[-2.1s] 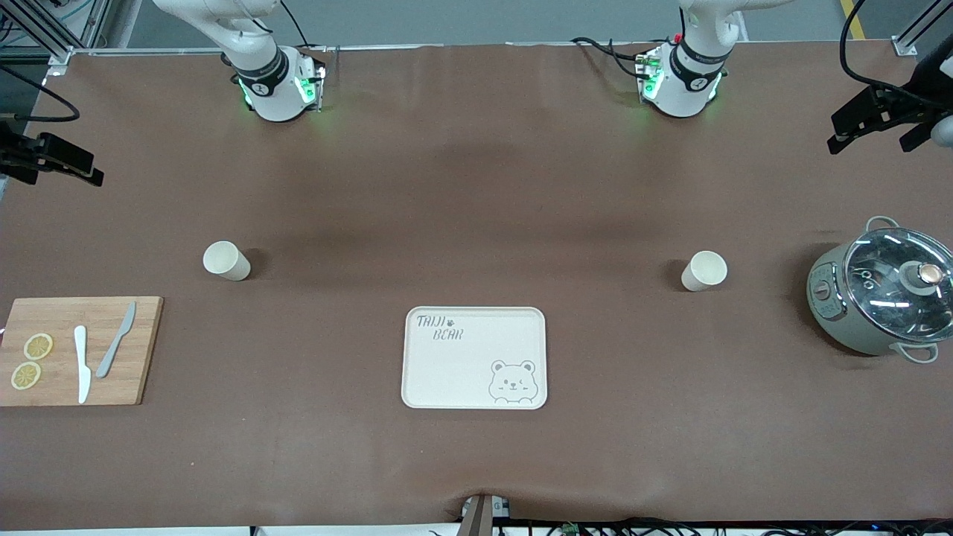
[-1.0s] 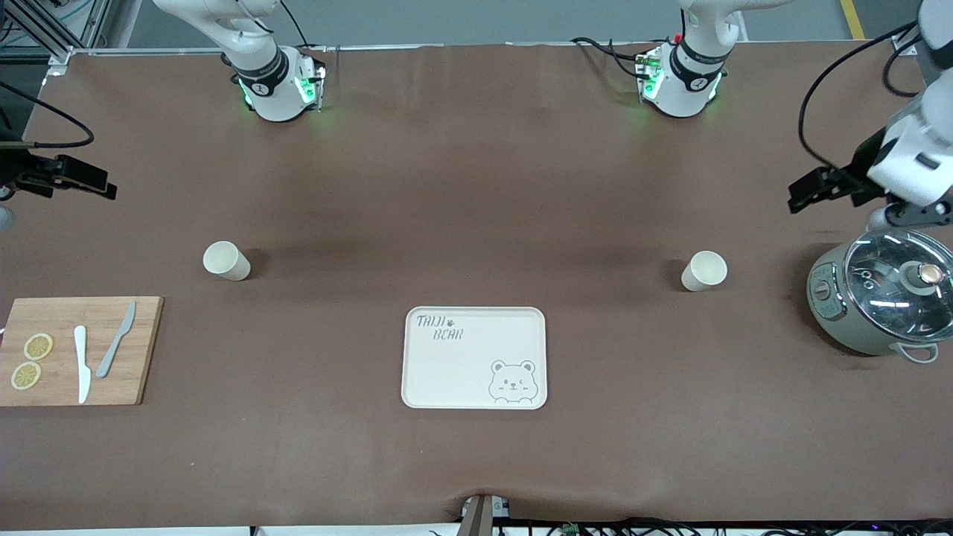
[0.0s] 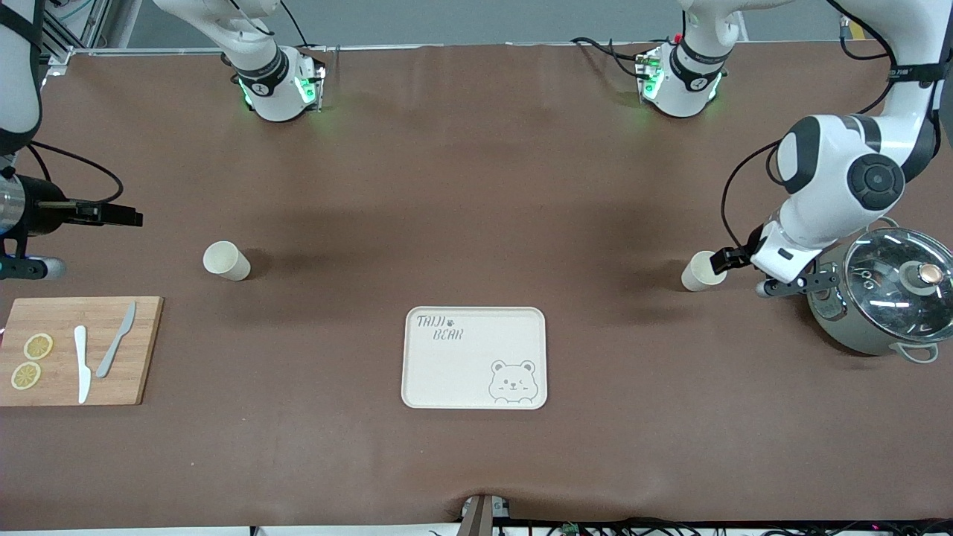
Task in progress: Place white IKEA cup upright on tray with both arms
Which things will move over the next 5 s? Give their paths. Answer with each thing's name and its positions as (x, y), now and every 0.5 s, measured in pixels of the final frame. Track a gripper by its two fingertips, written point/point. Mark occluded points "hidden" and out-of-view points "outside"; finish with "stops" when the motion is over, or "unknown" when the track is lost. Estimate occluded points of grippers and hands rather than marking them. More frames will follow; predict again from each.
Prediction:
white cup: (226, 261) (226, 261) (226, 261) (226, 261) (226, 261) (226, 261) (223, 262) (216, 269) (217, 279) (245, 286) (305, 299)
white cup: (704, 271) (704, 271) (704, 271) (704, 275) (702, 286) (701, 296) (686, 313) (636, 331) (569, 333) (531, 336) (526, 341)
robot's left gripper: (717, 271)/(754, 266) (716, 270)/(750, 263) (713, 266)/(742, 260) (706, 271)/(725, 267) (714, 277)/(716, 277) (719, 289)/(720, 289) (701, 318)/(702, 317) (651, 335)/(652, 335) (574, 331)/(575, 331) (536, 333)/(537, 332) (528, 344)/(542, 334)
robot's right gripper: (88, 217)/(140, 219) (118, 228)/(165, 232) (150, 239)/(192, 244) (178, 246)/(216, 250) (185, 252)/(220, 257) (207, 257)/(215, 258) (208, 259)/(209, 259) (191, 265)/(192, 265) (199, 272)/(200, 272) (221, 277)/(222, 278) (287, 287)/(288, 288)

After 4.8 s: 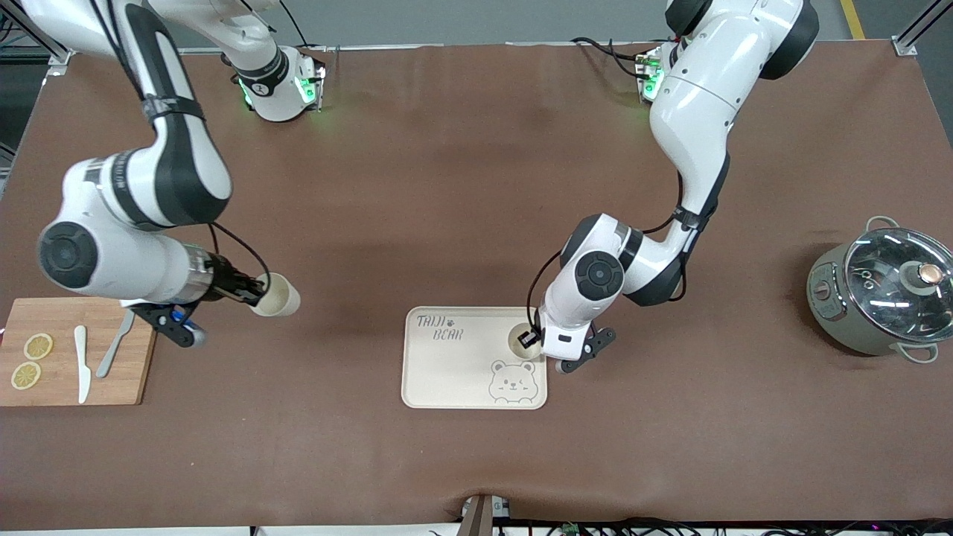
white cup: (276, 295) (354, 305) (409, 333) (434, 336) stops
robot's left gripper: (533, 338)/(537, 334) (535, 358)/(563, 337) (612, 346)/(654, 323) (691, 312)/(741, 293) (754, 251)/(813, 235) (761, 229)/(824, 214) (802, 223)/(868, 212) (823, 203)/(893, 193) (829, 164)/(899, 157) (832, 153)/(900, 146) (818, 158)/(886, 152)
robot's right gripper: (258, 285)/(259, 286) (341, 292)/(342, 293) (404, 322)/(405, 323) (428, 324)/(428, 325) (428, 323)/(429, 325) (414, 309)/(430, 336) (359, 298)/(381, 339) (256, 271)/(288, 308) (182, 223)/(226, 247) (90, 187)/(141, 201) (84, 181)/(138, 187)

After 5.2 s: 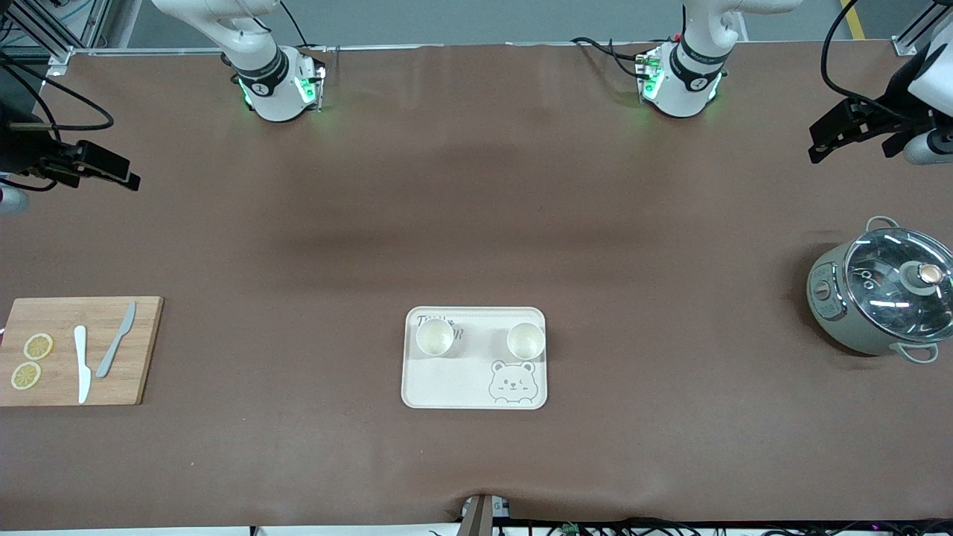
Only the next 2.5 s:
robot's right gripper: (81, 182)/(136, 184) (69, 185)/(127, 183) (65, 180)/(124, 176) stops

